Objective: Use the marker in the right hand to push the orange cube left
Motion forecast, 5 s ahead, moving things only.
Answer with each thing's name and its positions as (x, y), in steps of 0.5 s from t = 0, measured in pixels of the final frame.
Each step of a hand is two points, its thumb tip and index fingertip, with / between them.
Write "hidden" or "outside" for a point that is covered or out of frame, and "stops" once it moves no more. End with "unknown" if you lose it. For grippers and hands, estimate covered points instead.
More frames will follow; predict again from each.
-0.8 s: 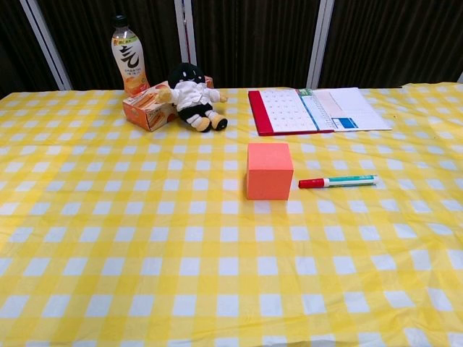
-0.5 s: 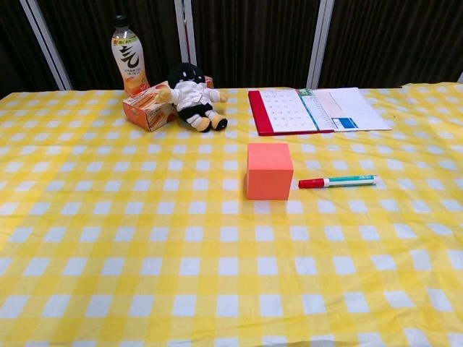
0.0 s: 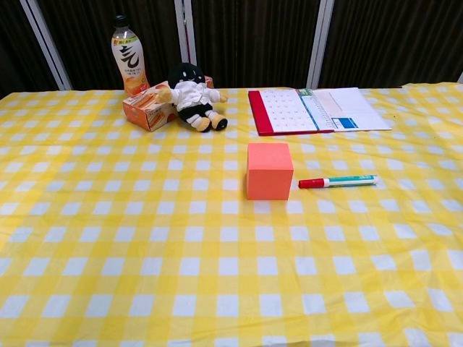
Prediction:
orange cube: (269, 171) (269, 171) (269, 171) (269, 171) (269, 171) (269, 171) (269, 171) (269, 171) (250, 171) (211, 171) (221, 173)
marker with red cap: (338, 182) (338, 182) (338, 182) (338, 182) (338, 182) (337, 183) (339, 168) (346, 157) (320, 164) (269, 167) (303, 166)
five-fingered robot hand: outside outside outside (353, 182)/(336, 143) (349, 189)/(337, 164) (348, 189)/(342, 177) (348, 172)/(345, 164) (354, 161)/(351, 153) (328, 168)/(325, 159) (279, 173)/(276, 163) (311, 171)/(309, 162)

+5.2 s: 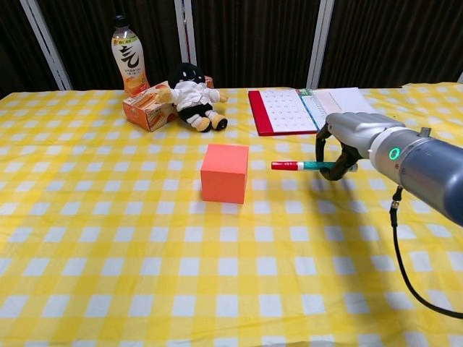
orange cube: (225, 173) (221, 174) (196, 176) (183, 178) (182, 179) (178, 178) (152, 176) (144, 173) (148, 173) stops
marker with red cap: (314, 166) (297, 168) (261, 176) (257, 174) (270, 185) (250, 185) (208, 184) (197, 180) (250, 159) (337, 162) (346, 179)
five-fingered robot hand: (322, 171)/(320, 162) (305, 173)/(303, 165) (269, 182)/(268, 173) (265, 180)/(265, 171) (278, 192)/(278, 182) (258, 192)/(259, 182) (216, 192)/(218, 181) (205, 188)/(208, 177) (258, 166)/(259, 156) (344, 168)/(342, 158) (367, 170)/(354, 149)

